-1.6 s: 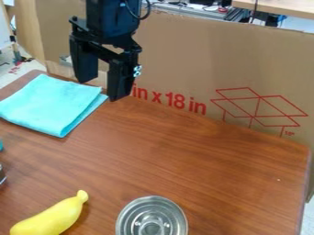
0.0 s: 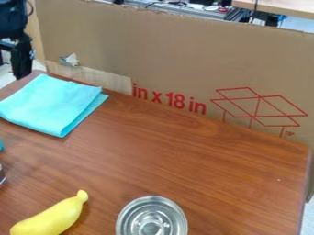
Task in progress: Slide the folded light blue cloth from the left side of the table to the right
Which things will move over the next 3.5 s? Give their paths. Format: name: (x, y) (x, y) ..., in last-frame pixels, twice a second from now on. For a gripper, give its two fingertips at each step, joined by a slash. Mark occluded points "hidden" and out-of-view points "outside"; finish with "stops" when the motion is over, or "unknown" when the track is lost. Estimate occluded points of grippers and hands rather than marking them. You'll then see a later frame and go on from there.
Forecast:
folded light blue cloth: (51, 104) (51, 104) (51, 104) (52, 104) (75, 108) (128, 118) (179, 135) (215, 152)
black robot gripper: (0, 68)/(22, 77) (6, 84)/(29, 94) (16, 99)/(38, 107) (24, 108)/(45, 115) (50, 113)/(71, 120) (102, 119)/(123, 128) (151, 134)/(172, 143) (182, 149)/(206, 159)

